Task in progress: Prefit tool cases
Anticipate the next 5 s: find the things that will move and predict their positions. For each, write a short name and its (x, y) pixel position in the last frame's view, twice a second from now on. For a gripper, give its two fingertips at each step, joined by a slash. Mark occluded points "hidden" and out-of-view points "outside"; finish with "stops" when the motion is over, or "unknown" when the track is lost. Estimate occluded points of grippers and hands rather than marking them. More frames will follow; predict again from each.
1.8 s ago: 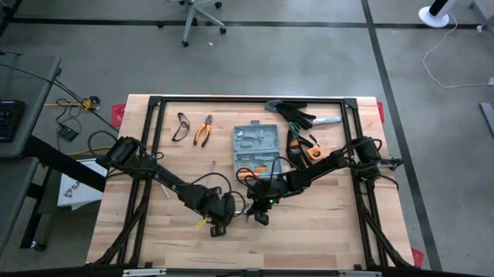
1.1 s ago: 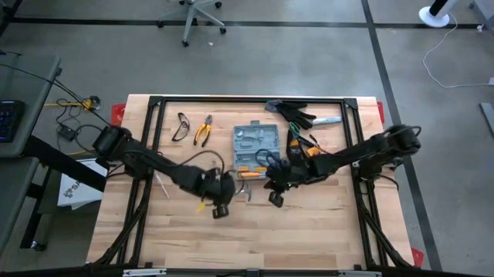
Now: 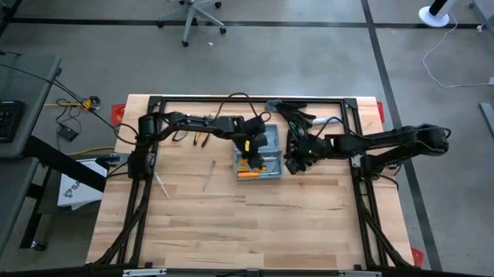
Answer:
robot's left gripper: (260, 167)/(261, 168) (257, 166)/(257, 167) (258, 169)/(258, 170) (257, 166)/(259, 169) (253, 163)/(255, 166) (246, 158)/(248, 161) (204, 127)/(206, 131) (181, 98)/(183, 100) (208, 129)/(211, 132) (216, 143)/(218, 146) (230, 138)/(232, 141)
robot's right gripper: (284, 156)/(284, 156) (285, 153)/(285, 153) (283, 155)/(283, 155) (281, 155)/(281, 155) (281, 155)/(281, 155) (282, 156)/(282, 156) (283, 156)/(283, 156) (275, 158)/(275, 158) (253, 164)/(253, 164) (253, 159)/(253, 159) (261, 162)/(261, 162)

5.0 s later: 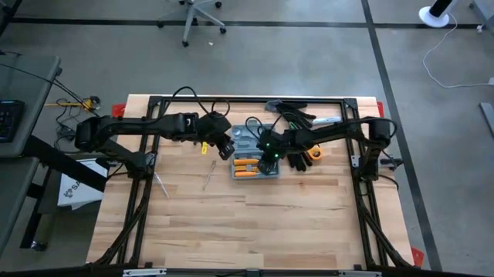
robot's left gripper: (230, 138)/(232, 141) (230, 142)/(231, 145) (212, 157)/(213, 160) (217, 157)/(218, 159) (199, 163)/(201, 165) (203, 165)/(203, 167) (199, 168)/(201, 177) (197, 173)/(200, 181) (200, 179)/(200, 180) (204, 176)/(204, 176) (211, 172)/(211, 172)
robot's right gripper: (261, 162)/(261, 162) (266, 149)/(266, 149) (276, 154)/(276, 154) (274, 156)/(274, 156) (275, 157)/(275, 157) (275, 156)/(275, 156) (276, 156)/(276, 156) (276, 156)/(276, 156) (277, 156)/(277, 156) stops

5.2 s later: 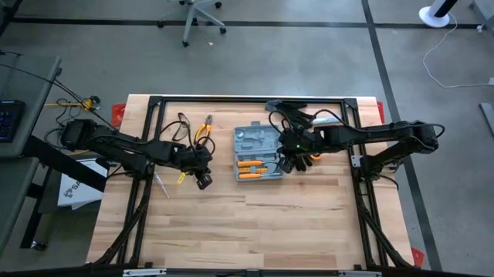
robot's left gripper: (210, 171)/(210, 171) (205, 164)/(205, 164) (209, 173)/(209, 173) (206, 182)/(206, 182) (195, 173)/(196, 173) (191, 172)/(198, 177) (193, 178)/(195, 179) (198, 177)/(199, 177) (211, 176)/(211, 176) (213, 157)/(213, 157) (223, 171)/(223, 171)

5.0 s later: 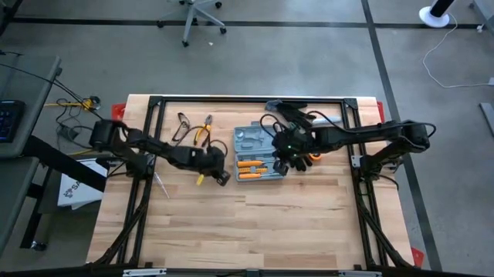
robot's left gripper: (223, 171)/(223, 171) (212, 175)/(212, 175) (205, 173)/(205, 173) (214, 181)/(214, 181) (212, 172)/(212, 172) (218, 180)/(218, 180) (215, 183)/(215, 183) (205, 190)/(205, 190) (206, 186)/(208, 189) stops
robot's right gripper: (273, 155)/(273, 155) (273, 158)/(273, 158) (272, 160)/(272, 160) (259, 173)/(259, 173) (251, 181)/(251, 181) (252, 182)/(252, 182) (239, 184)/(239, 184) (226, 187)/(226, 187) (224, 181)/(224, 181) stops

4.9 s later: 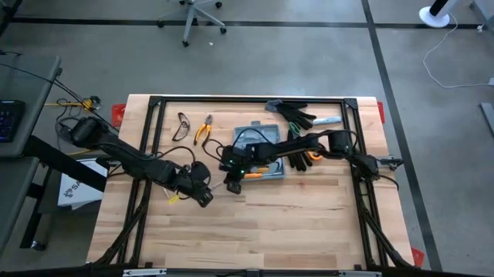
thin clear tester screwdriver: (214, 187) (214, 187) (214, 186) (213, 186) (213, 185) (216, 179) (229, 165) (260, 152) stops
robot's left gripper: (206, 185)/(209, 189) (208, 186)/(211, 190) (206, 187)/(209, 191) (202, 190)/(204, 195) (202, 193)/(203, 194) (204, 190)/(205, 191) (226, 169)/(227, 170) (250, 154)/(250, 155) (247, 157)/(247, 158) (245, 153)/(247, 157) (252, 152)/(253, 156)
robot's right gripper: (225, 181)/(225, 181) (224, 180)/(224, 180) (226, 182)/(226, 182) (226, 183)/(226, 183) (227, 183)/(227, 183) (234, 173)/(234, 173) (265, 156)/(265, 156) (279, 161)/(279, 161) stops

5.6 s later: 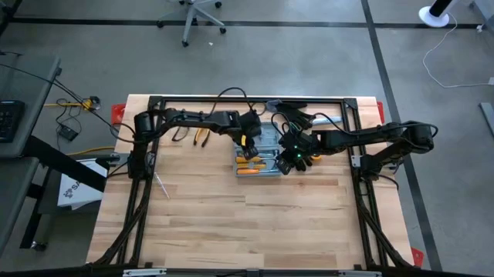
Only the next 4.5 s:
grey plastic tool case: (257, 149) (257, 149) (257, 149) (257, 148) (257, 148) (257, 148) (258, 149) (259, 155) (259, 166) (257, 168)
small hammer with orange handle: (257, 159) (257, 159) (257, 159) (257, 158) (257, 158) (257, 158) (258, 159) (259, 165) (259, 177) (258, 178)
thin clear tester screwdriver: (260, 154) (260, 154) (260, 154) (260, 152) (260, 152) (260, 152) (261, 154) (262, 159) (262, 172) (261, 173)
robot's left gripper: (253, 147)/(253, 147) (255, 152)/(255, 152) (257, 154)/(257, 154) (255, 152)/(255, 152) (256, 150)/(256, 150) (252, 130)/(252, 130) (246, 133)/(246, 133) (241, 146)/(241, 146) (240, 155)/(240, 155) (241, 132)/(241, 132)
robot's right gripper: (277, 157)/(277, 157) (277, 157)/(277, 157) (278, 157)/(278, 157) (278, 157)/(278, 157) (278, 158)/(278, 158) (279, 146)/(279, 146) (267, 134)/(267, 134) (264, 146)/(264, 146) (265, 157)/(265, 157) (279, 119)/(279, 119)

